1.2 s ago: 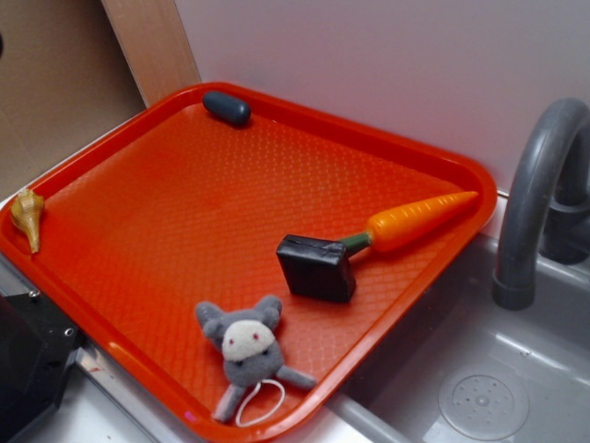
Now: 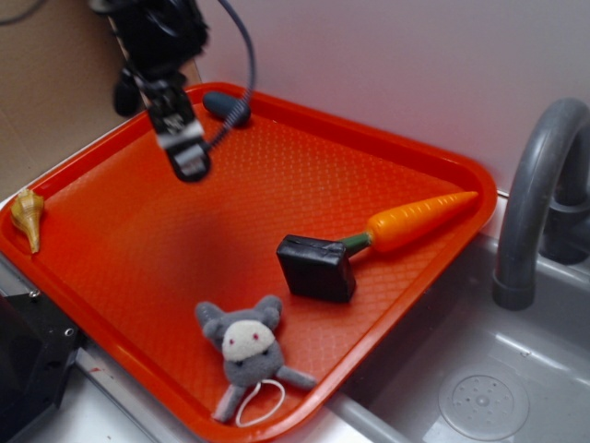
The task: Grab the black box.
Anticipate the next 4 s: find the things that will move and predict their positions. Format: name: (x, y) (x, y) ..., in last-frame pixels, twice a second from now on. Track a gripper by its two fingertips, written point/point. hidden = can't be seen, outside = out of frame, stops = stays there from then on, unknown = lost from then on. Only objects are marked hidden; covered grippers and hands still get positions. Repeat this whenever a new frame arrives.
black box: (316, 269) (316, 269) (316, 269) (316, 269) (316, 269) (317, 267) (319, 264) (311, 253) (272, 218)
orange toy carrot: (406, 223) (406, 223) (406, 223) (406, 223) (407, 222) (400, 218) (386, 212) (389, 210) (387, 204)
robot's right gripper: (188, 129)/(202, 167) (222, 190)/(215, 252) (261, 206)/(248, 276) (282, 222)/(270, 293) (314, 213)/(303, 273) (339, 237)/(321, 294) (321, 251)/(306, 303) (329, 253)/(321, 291) (203, 154)/(211, 182)

